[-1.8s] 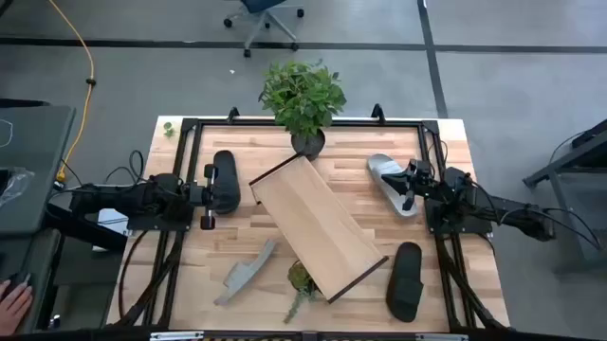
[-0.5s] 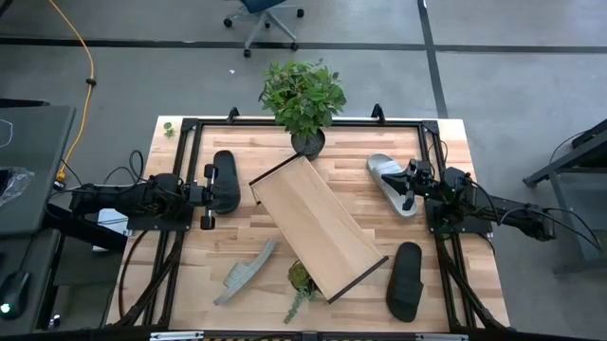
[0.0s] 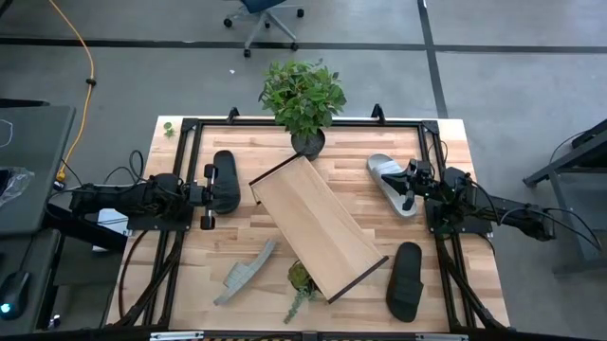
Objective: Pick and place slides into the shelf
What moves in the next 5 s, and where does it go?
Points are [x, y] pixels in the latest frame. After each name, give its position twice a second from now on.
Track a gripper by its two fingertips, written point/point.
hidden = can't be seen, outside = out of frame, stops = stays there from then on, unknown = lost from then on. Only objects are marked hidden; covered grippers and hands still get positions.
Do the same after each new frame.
robot's left gripper: [239, 199]/[239, 199] [239, 199]/[239, 199] [239, 199]/[239, 199] [239, 199]/[239, 199] [240, 197]/[240, 197] [240, 197]/[240, 197] [239, 196]/[239, 196] [184, 150]/[184, 150] [177, 112]/[177, 112] [203, 114]/[203, 114] [198, 116]/[198, 116]
robot's right gripper: [381, 177]/[381, 177] [381, 177]/[381, 177] [381, 177]/[381, 177] [381, 176]/[381, 176] [382, 173]/[382, 173] [442, 125]/[442, 125] [416, 115]/[416, 115] [415, 109]/[415, 109] [408, 116]/[408, 116] stops

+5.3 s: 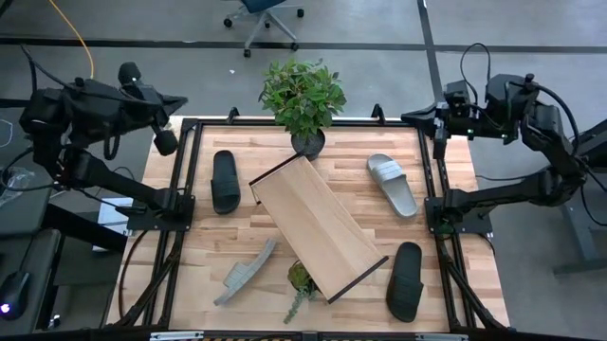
robot's left gripper: [190, 99]/[190, 99] [186, 95]/[186, 95] [208, 96]/[208, 96] [211, 116]/[211, 116] [204, 144]/[204, 144] [207, 158]/[207, 158] [210, 170]/[210, 170] [217, 167]/[218, 173] [221, 166]/[222, 173] [217, 176]/[218, 183] [221, 175]/[223, 181]
robot's right gripper: [399, 118]/[399, 118] [394, 121]/[394, 121] [393, 121]/[393, 121] [396, 122]/[396, 122] [396, 121]/[396, 121] [396, 121]/[396, 121] [396, 122]/[396, 122] [396, 122]/[396, 122] [394, 123]/[394, 123] [379, 131]/[379, 131] [377, 132]/[377, 132]

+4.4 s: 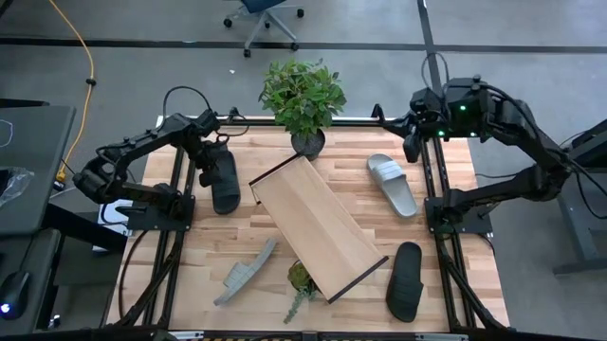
black slide sandal: [225, 182] [225, 182] [225, 182] [225, 182] [224, 182] [222, 178] [216, 168] [213, 155] [244, 171] [277, 183] [310, 195]
robot's left gripper: [218, 176]/[219, 182] [220, 175]/[221, 181] [224, 179]/[226, 185] [226, 185]/[227, 191] [226, 188]/[226, 190] [222, 190]/[222, 191] [221, 175]/[221, 175] [217, 169]/[217, 169] [244, 192]/[244, 192] [281, 218]/[281, 219] [306, 218]/[306, 218]
robot's right gripper: [382, 128]/[382, 128] [377, 132]/[377, 132] [377, 132]/[377, 132] [377, 133]/[377, 133] [377, 133]/[377, 133] [377, 133]/[377, 133] [378, 134]/[378, 134] [378, 137]/[378, 137] [372, 141]/[372, 141] [372, 143]/[372, 143] [357, 154]/[359, 149]

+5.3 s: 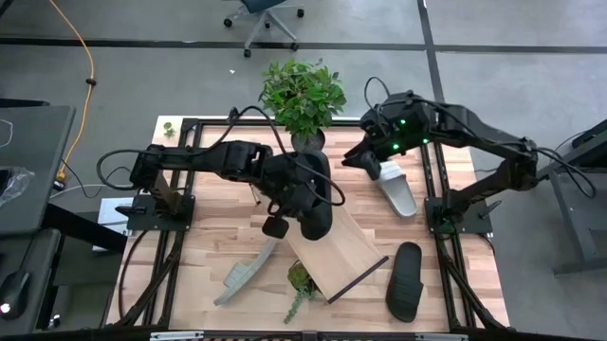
black slide sandal: [314, 194] [321, 201] [324, 200] [324, 198] [323, 197] [329, 195] [340, 190] [369, 180] [369, 194] [350, 214] [344, 225]
robot's left gripper: [310, 216]/[310, 217] [316, 223]/[316, 223] [320, 222]/[320, 223] [321, 220]/[321, 220] [321, 218]/[321, 219] [323, 207]/[322, 212] [333, 200]/[329, 216] [337, 183]/[335, 195] [309, 162]/[308, 169] [278, 182]/[278, 183] [253, 177]/[253, 177]
robot's right gripper: [342, 164]/[345, 159] [332, 167]/[334, 161] [328, 168]/[332, 159] [325, 167]/[329, 158] [326, 165]/[327, 161] [331, 162]/[333, 159] [342, 162]/[344, 159] [388, 146]/[390, 144] [393, 162]/[394, 160] [374, 190]/[374, 190] [377, 201]/[377, 200]

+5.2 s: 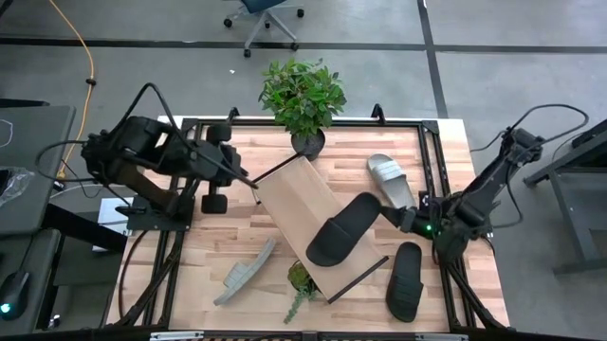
black slide sandal: [343, 230] [344, 233] [344, 236] [348, 239] [353, 240] [356, 231] [352, 235] [351, 241] [353, 242] [353, 246] [352, 247]
robot's left gripper: [247, 174]/[247, 175] [252, 185]/[252, 185] [254, 185]/[254, 186] [254, 187]/[254, 187] [263, 187]/[263, 187] [269, 189]/[269, 190] [273, 194]/[273, 194] stops
robot's right gripper: [376, 206]/[377, 206] [377, 215]/[377, 216] [379, 220]/[379, 220] [382, 218]/[382, 218] [391, 219]/[391, 219] [397, 204]/[396, 204] [389, 215]/[389, 215] [389, 215]/[389, 215] [392, 223]/[391, 223] [391, 226]/[391, 226] [387, 221]/[387, 221]

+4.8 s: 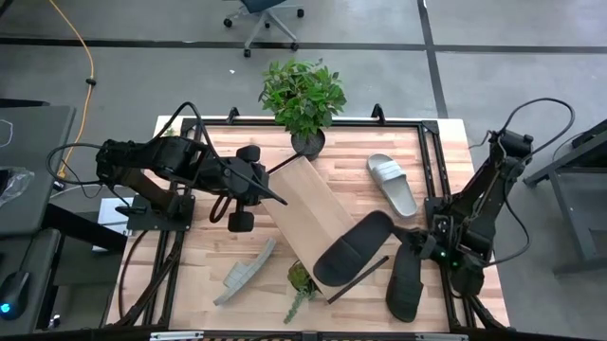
black slide sandal: [353, 249] [351, 244] [348, 242] [345, 249] [343, 255] stops
robot's right gripper: [389, 226]/[389, 226] [387, 220]/[386, 220] [386, 222]/[385, 221] [379, 230]/[379, 230] [376, 234]/[376, 234] [376, 234]/[376, 234] [374, 235]/[375, 236] [373, 236]/[375, 237] [380, 229]/[382, 229] [388, 213]/[390, 213] [386, 219]/[388, 218]

